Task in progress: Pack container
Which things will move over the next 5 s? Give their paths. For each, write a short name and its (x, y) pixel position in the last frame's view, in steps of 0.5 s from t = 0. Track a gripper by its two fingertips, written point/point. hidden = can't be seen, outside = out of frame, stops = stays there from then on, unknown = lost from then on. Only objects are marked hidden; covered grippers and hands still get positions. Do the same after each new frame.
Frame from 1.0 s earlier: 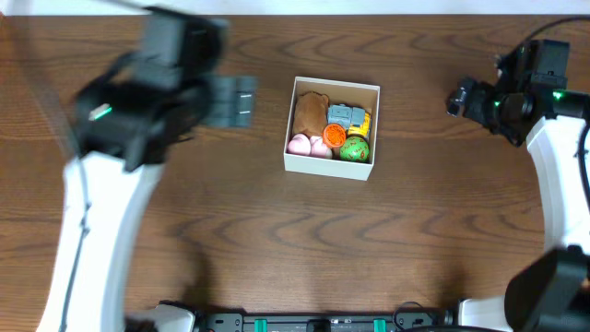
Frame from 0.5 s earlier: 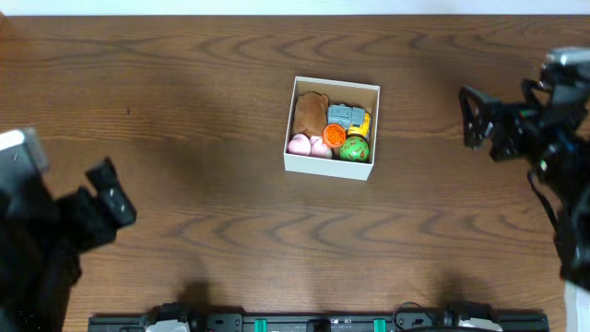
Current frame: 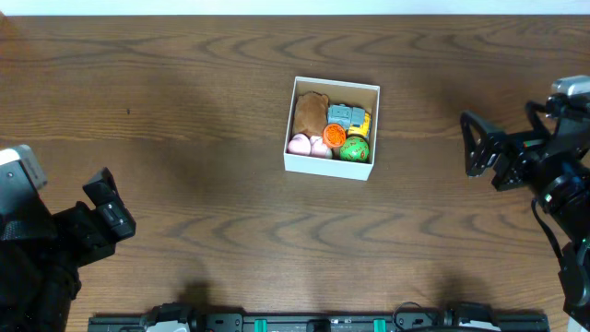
robot's left gripper: (29, 200)/(107, 174) (30, 200)/(107, 175) (29, 200)/(107, 175) (30, 200)/(107, 175) (29, 200)/(107, 175) (30, 200)/(107, 175) (29, 200)/(107, 175) (30, 200)/(107, 175) (30, 200)/(107, 175) (33, 179)/(108, 154) (107, 179)/(162, 164)
robot's right gripper: (465, 109)/(525, 101) (461, 118)/(520, 111) (469, 114)/(530, 110) (465, 168)/(527, 166) (437, 196)/(486, 196) (430, 203)/(477, 204) stops

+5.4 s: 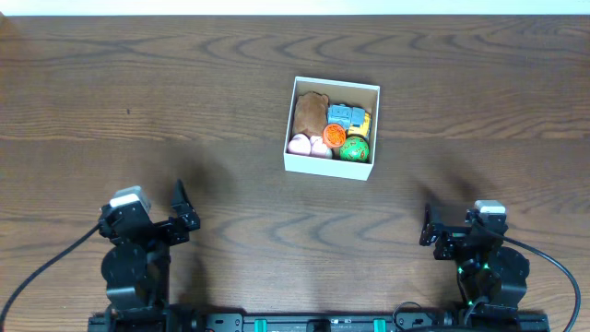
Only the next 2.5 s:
robot's left gripper: (129, 196)/(178, 183) (138, 200)/(185, 188) stops

